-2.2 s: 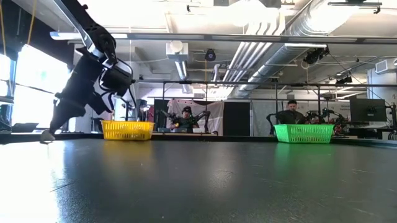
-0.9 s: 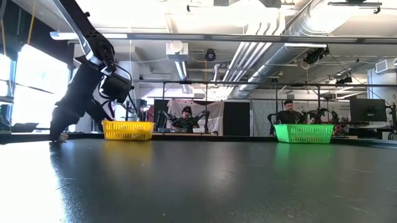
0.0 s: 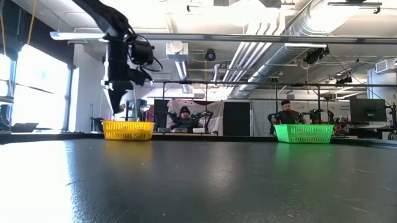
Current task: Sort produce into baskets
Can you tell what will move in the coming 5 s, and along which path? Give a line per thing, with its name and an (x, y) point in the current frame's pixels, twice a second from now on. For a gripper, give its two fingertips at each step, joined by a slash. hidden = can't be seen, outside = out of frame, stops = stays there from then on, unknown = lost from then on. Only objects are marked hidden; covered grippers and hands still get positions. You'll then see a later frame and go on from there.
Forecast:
small beige produce piece: (119, 110) (127, 119) (133, 127) (132, 128) (129, 130) (129, 131) (130, 131) (133, 132) (133, 133) (134, 133) (138, 133)
yellow plastic basket: (128, 130) (132, 129) (135, 128) (134, 128) (132, 129) (130, 131) (130, 131) (134, 131) (135, 131) (135, 131) (139, 131)
left gripper: (115, 113)/(118, 111) (124, 121)/(128, 119) (132, 127)/(135, 125) (130, 127)/(133, 126) (127, 125)/(130, 124) (135, 116)/(138, 115) (148, 124)/(151, 122) (159, 120)/(161, 118) (144, 123)/(147, 121) (128, 126)/(131, 125) (134, 120)/(136, 119)
right gripper: outside outside outside outside outside outside outside outside outside (350, 46)/(347, 43) (320, 55)/(316, 52)

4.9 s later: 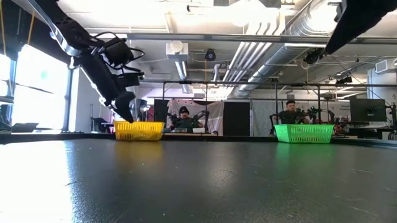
left gripper: (131, 123)/(133, 122) (146, 109)/(149, 108) (147, 77)/(148, 75) (138, 62)/(138, 59) (122, 58)/(122, 56) (112, 60)/(113, 58) (106, 59)/(107, 57) (101, 48)/(102, 45) (106, 59)/(107, 57) (108, 62)/(109, 60) (109, 63)/(109, 60)
right gripper: (328, 54)/(325, 51) (285, 58)/(282, 55) (248, 72)/(246, 70) (250, 76)/(249, 74) (279, 74)/(278, 71) (299, 76)/(298, 74) (301, 71)/(301, 69) (303, 66)/(302, 64) (302, 70)/(301, 68) stops

